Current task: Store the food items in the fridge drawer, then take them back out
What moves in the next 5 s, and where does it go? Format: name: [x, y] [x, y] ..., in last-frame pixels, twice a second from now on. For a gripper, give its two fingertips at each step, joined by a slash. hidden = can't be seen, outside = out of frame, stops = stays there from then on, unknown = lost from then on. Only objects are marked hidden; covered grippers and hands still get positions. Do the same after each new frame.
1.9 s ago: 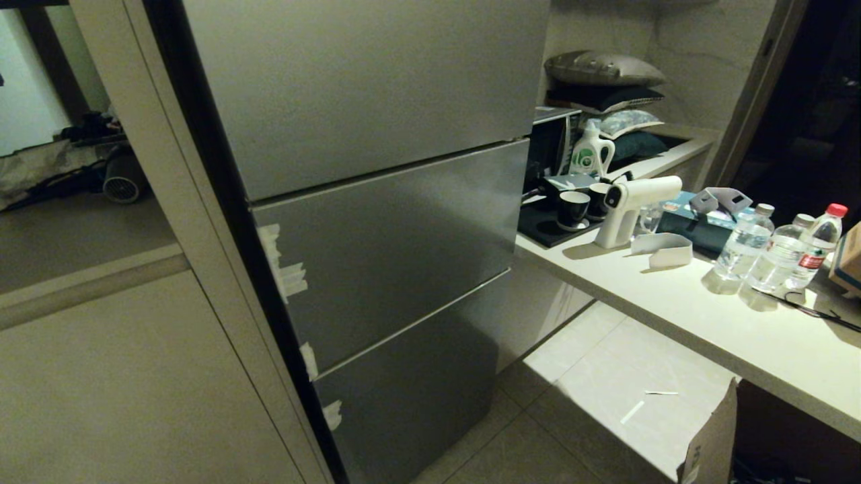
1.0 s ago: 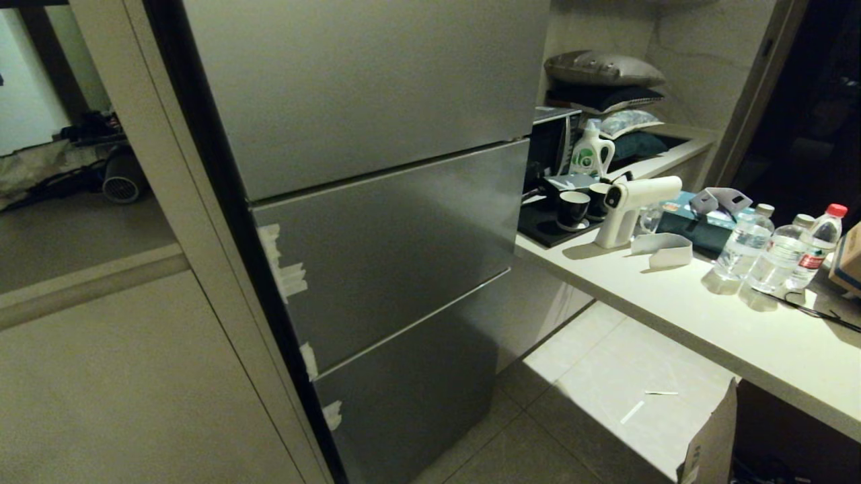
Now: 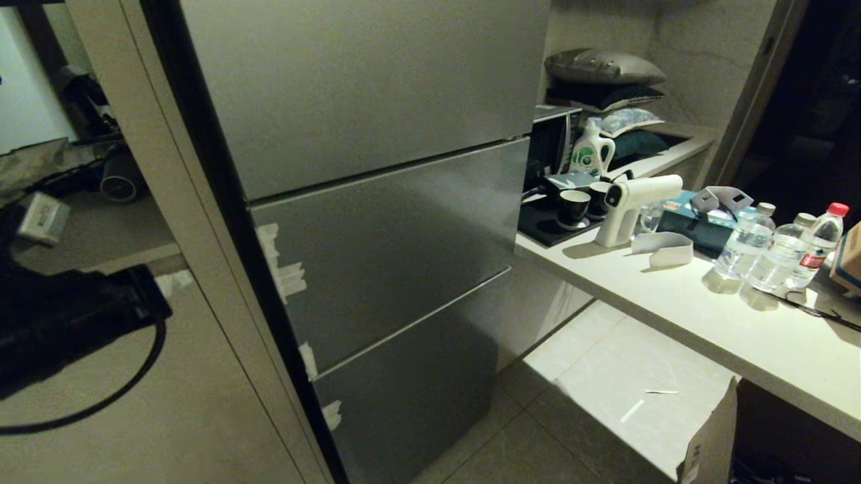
grey middle fridge door: [406, 247] [406, 247] [406, 247] [406, 247] [406, 247] [406, 247] [406, 247] [408, 249] [409, 250] [412, 253] [418, 260]
robot's left gripper: [177, 261]/[179, 260] [193, 251]/[195, 250] [214, 233]/[216, 233] [235, 231]/[236, 231] [245, 234]/[247, 234] [254, 238]/[256, 238] [258, 242]/[260, 241] [260, 241]/[262, 241] [267, 242]/[269, 241] [274, 245]/[276, 245] [280, 260]/[281, 260]

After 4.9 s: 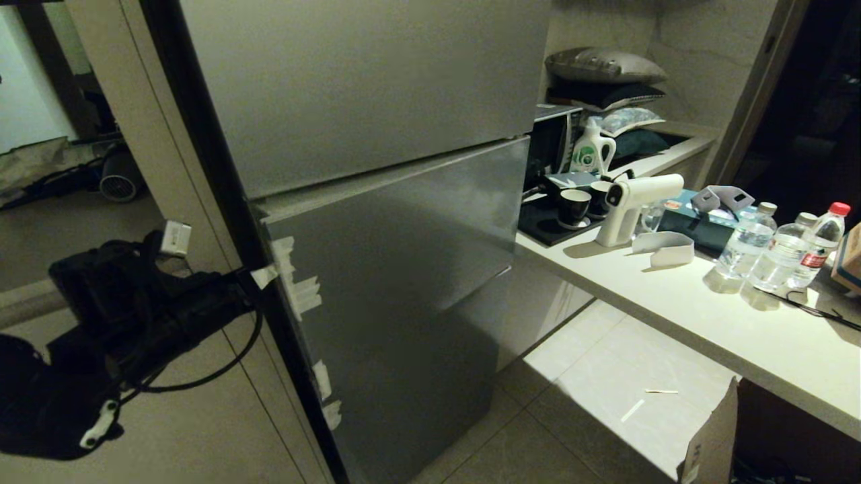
grey middle fridge door: [414, 257] [444, 279] [516, 295] [626, 290] [650, 270] [661, 262] [657, 267] [657, 268] [673, 272] [741, 289] [817, 307]
clear plastic fridge drawer: hidden hidden [389, 261] [389, 261] [389, 261] [389, 261] [389, 261] [389, 261] [404, 260] [510, 266] [630, 274]
robot's left gripper: [277, 257]/[278, 257] [310, 276]/[312, 276] [319, 313]/[320, 314] [163, 250]/[165, 251] outside outside stops

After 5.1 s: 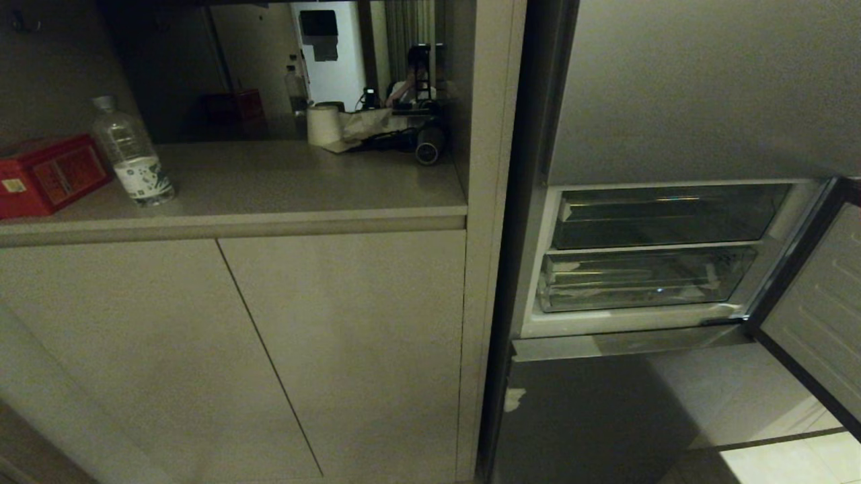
robot's right gripper: outside outside outside [782, 392]/[783, 391] [661, 335]/[662, 334] [583, 309]/[607, 306] [563, 305]/[601, 300] [553, 290]/[596, 285] [547, 284]/[592, 280] [543, 278]/[588, 275] [542, 272]/[587, 269]

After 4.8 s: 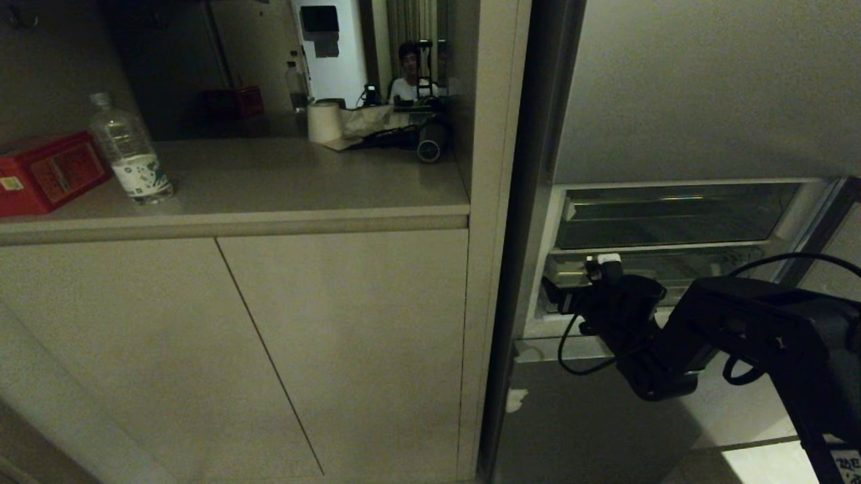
clear plastic fridge drawer: [647, 278] [647, 278] [647, 278] [648, 280] [650, 282] [656, 294] [657, 294] [657, 294] [657, 294] [657, 294] [663, 303]
robot's right gripper: [542, 275]/[587, 271] [542, 270]/[587, 267] [547, 269]/[582, 267] [553, 269]/[555, 269] [556, 278]/[558, 278] [561, 312]/[575, 310] [568, 341]/[608, 338] [605, 274]/[656, 277] [599, 251]/[651, 253] [591, 256]/[641, 257] [601, 273]/[654, 272]

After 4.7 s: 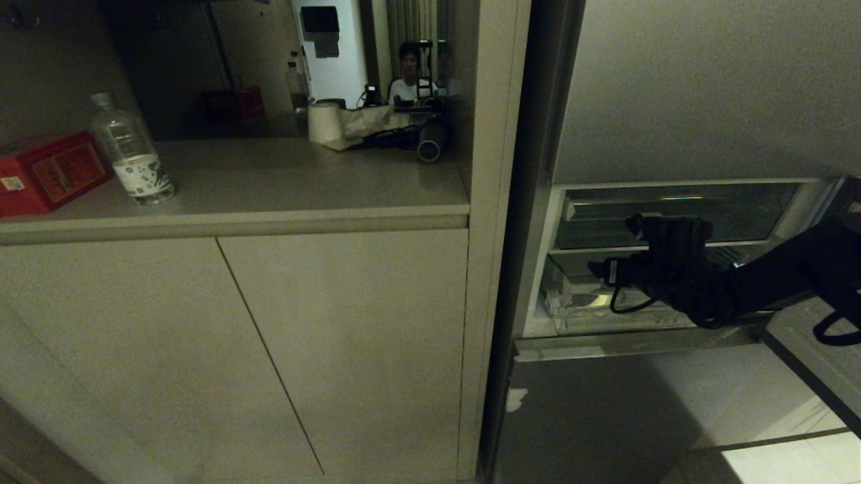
clear plastic fridge drawer: [657, 294] [666, 307] [675, 319] [683, 331] stops
robot's right gripper: [591, 259]/[641, 259] [607, 284]/[662, 283] [629, 302]/[691, 301] [653, 323]/[721, 322] [664, 336]/[735, 334] [679, 354]/[754, 354] [661, 311]/[732, 312] [649, 279]/[715, 282] [717, 258]/[803, 261] outside outside

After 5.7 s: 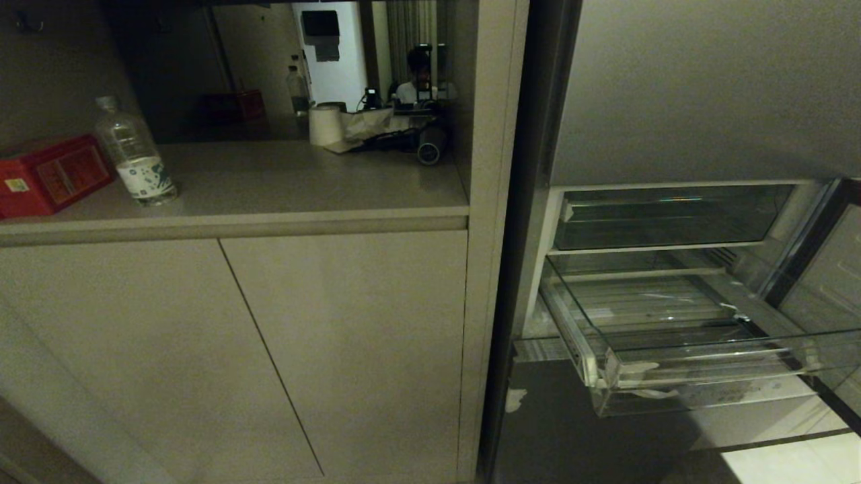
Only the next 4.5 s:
grey middle fridge door: [831, 301] [788, 299] [741, 290] stops
clear plastic fridge drawer: [686, 336] [594, 311] [507, 297] stops

